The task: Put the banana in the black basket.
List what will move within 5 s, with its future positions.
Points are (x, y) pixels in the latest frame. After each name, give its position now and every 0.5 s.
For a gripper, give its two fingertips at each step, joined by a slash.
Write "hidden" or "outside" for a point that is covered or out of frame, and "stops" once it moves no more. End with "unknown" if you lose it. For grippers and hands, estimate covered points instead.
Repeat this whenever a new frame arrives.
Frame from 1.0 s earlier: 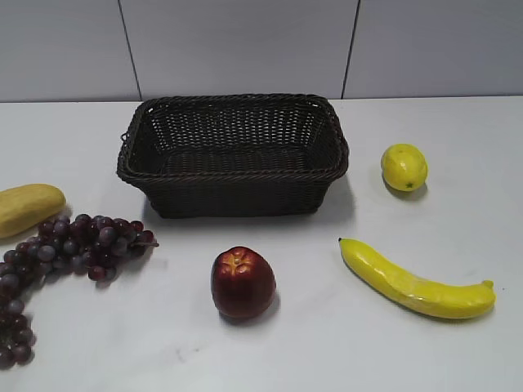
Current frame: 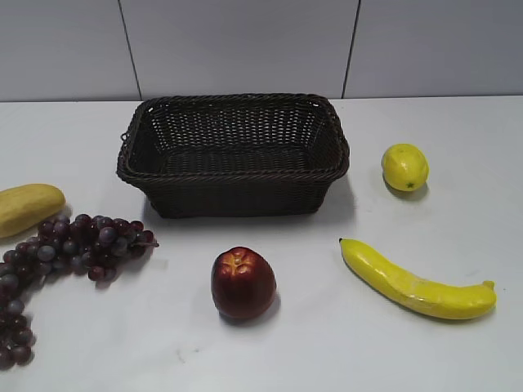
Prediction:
yellow banana: (415, 287) (415, 287) (415, 287) (416, 256) (417, 183) (386, 114) (248, 76) (230, 130) (236, 172) (240, 175) (240, 175)
robot's right gripper: outside outside (405, 299)/(423, 262) (386, 301)/(401, 266) (392, 299)/(401, 280) (370, 109)/(378, 85) (235, 107)/(234, 85) (222, 150)/(223, 128) (229, 115)/(249, 80) (423, 51)/(464, 42) outside

